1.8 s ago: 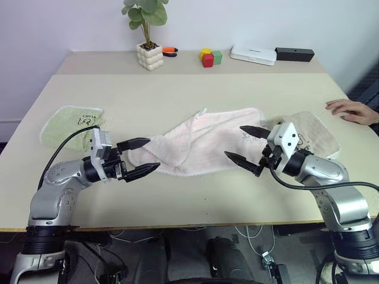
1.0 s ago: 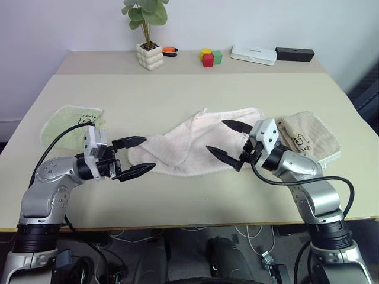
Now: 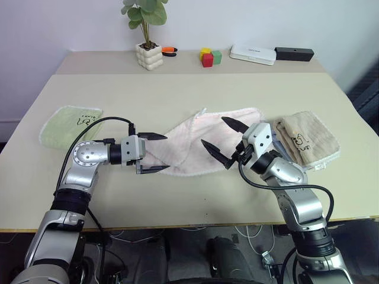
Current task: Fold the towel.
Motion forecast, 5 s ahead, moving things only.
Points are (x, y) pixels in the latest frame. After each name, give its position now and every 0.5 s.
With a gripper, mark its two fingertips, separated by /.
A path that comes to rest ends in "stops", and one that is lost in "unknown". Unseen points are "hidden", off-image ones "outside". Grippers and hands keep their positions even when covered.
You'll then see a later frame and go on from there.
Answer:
pink towel: (205, 144) (205, 144) (205, 144) (205, 144) (206, 144) (207, 146) (205, 149) (203, 151) (201, 152) (201, 152) (192, 146)
left gripper: (168, 138)/(171, 166) (173, 142)/(173, 170) (173, 136)/(172, 164) (175, 146)/(174, 153) (157, 141)/(159, 146) (144, 157)/(146, 162) (135, 178)/(137, 184) (132, 187)/(134, 192) (133, 191)/(135, 196) (133, 192)/(135, 198) (111, 133)/(117, 136)
right gripper: (221, 117)/(201, 139) (223, 116)/(202, 138) (224, 114)/(202, 136) (224, 114)/(202, 135) (245, 104)/(220, 121) (260, 99)/(235, 110) (265, 97)/(240, 109) (255, 94)/(235, 112) (236, 93)/(226, 121) (229, 105)/(226, 114) (246, 106)/(246, 111)

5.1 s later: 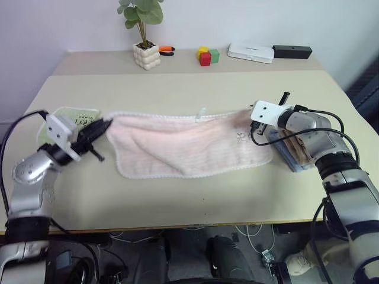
pink towel: (189, 144) (192, 131) (190, 138) (188, 144) (185, 155) (185, 156) (184, 158) (184, 157) (183, 157) (182, 157) (180, 157)
left gripper: (106, 118)/(113, 120) (121, 82)/(127, 85) (113, 110)/(119, 114) (105, 138)/(112, 142) (97, 167)/(103, 172) (98, 160)/(105, 164) (100, 152)/(107, 157) (101, 147)/(107, 151) (101, 153)/(108, 156) (103, 147)/(112, 156) (108, 127)/(121, 141)
right gripper: (250, 106)/(250, 111) (242, 92)/(241, 95) (252, 121)/(251, 125) (262, 150)/(261, 154) (269, 181)/(268, 186) (264, 164)/(263, 169) (259, 148)/(259, 153) (254, 131)/(254, 136) (248, 128)/(248, 133) (246, 128)/(244, 136) (251, 119)/(242, 139)

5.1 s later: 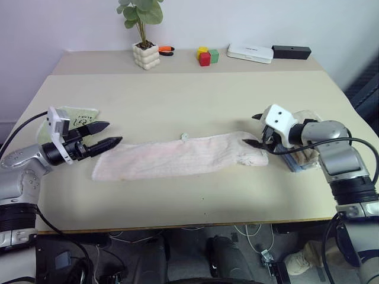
left gripper: (110, 123)/(123, 138) (137, 111)/(141, 111) (145, 139)/(148, 140) (129, 142)/(131, 143) (120, 142)/(123, 143) (134, 108)/(137, 109) (155, 135)/(158, 135) (136, 134)/(139, 135) (127, 131)/(135, 131) (144, 129)/(148, 142) (156, 132)/(156, 153)
right gripper: (252, 117)/(242, 140) (221, 106)/(218, 108) (221, 131)/(218, 133) (244, 134)/(241, 135) (249, 132)/(246, 133) (221, 115)/(217, 117) (224, 136)/(221, 137) (237, 134)/(235, 135) (253, 130)/(238, 131) (258, 142)/(254, 149) (263, 151)/(266, 162)

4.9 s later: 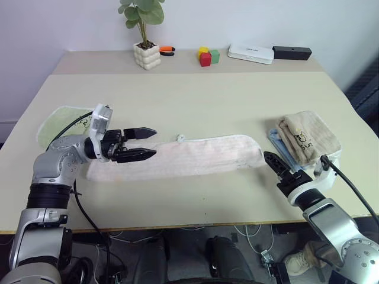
pink towel: (179, 157) (179, 157) (182, 158) (195, 159) (185, 159) (177, 160) (175, 161) stops
left gripper: (157, 132)/(157, 152) (152, 134)/(151, 155) (148, 136)/(148, 157) (145, 137)/(146, 158) (137, 144)/(139, 166) (129, 151)/(133, 175) (128, 150)/(133, 174) (130, 144)/(135, 168) (131, 150)/(137, 172) (129, 151)/(136, 173) (126, 155)/(131, 176)
right gripper: (264, 151)/(266, 161) (259, 150)/(265, 166) (257, 149)/(261, 164) (271, 152)/(272, 159) (234, 153)/(231, 156) (206, 164)/(201, 166) (204, 152)/(195, 159) (205, 129)/(195, 141) (192, 140)/(188, 144) (181, 151)/(179, 154) (190, 148)/(186, 158)

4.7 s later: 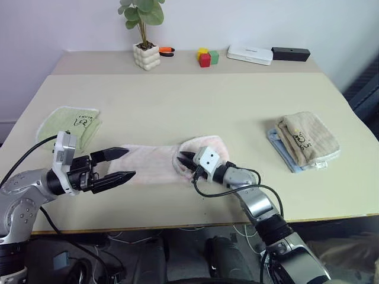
pink towel: (174, 162) (175, 162) (176, 162) (177, 161) (178, 161) (176, 154) (190, 158) (199, 159) stops
left gripper: (129, 150)/(136, 173) (124, 157)/(128, 178) (119, 165)/(120, 183) (117, 170)/(114, 185) (122, 169)/(121, 177) (123, 134)/(121, 138) (173, 152)/(174, 156) (212, 166)/(215, 171) (218, 161)/(224, 168) (197, 136)/(202, 138) (193, 130)/(196, 131)
right gripper: (179, 152)/(176, 157) (197, 145)/(192, 159) (214, 139)/(207, 160) (228, 133)/(219, 161) (230, 133)/(220, 160) (252, 137)/(243, 164) (259, 136)/(248, 163) (267, 136)/(253, 163) (261, 132)/(248, 153) (237, 120)/(231, 127) (225, 129)/(221, 131)

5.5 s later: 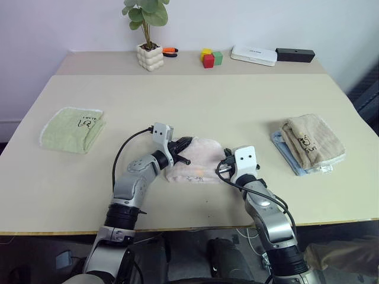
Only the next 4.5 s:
pink towel: (198, 160) (198, 160) (198, 160) (198, 160) (198, 160) (198, 160) (200, 160) (204, 160) (188, 139) (157, 104)
left gripper: (190, 137)/(193, 138) (195, 131)/(205, 135) (173, 127)/(187, 135) (152, 128)/(158, 136) (153, 152)/(146, 157) (169, 160)/(162, 169) (181, 160)/(175, 169) (186, 163)/(182, 166) (175, 139)/(172, 143) (149, 101)/(148, 106)
right gripper: (228, 149)/(224, 150) (245, 136)/(231, 138) (258, 126)/(237, 131) (253, 120)/(236, 130) (251, 123)/(237, 143) (252, 124)/(238, 147) (253, 124)/(238, 147) (252, 125)/(237, 149) (248, 129)/(235, 154) (241, 132)/(231, 158)

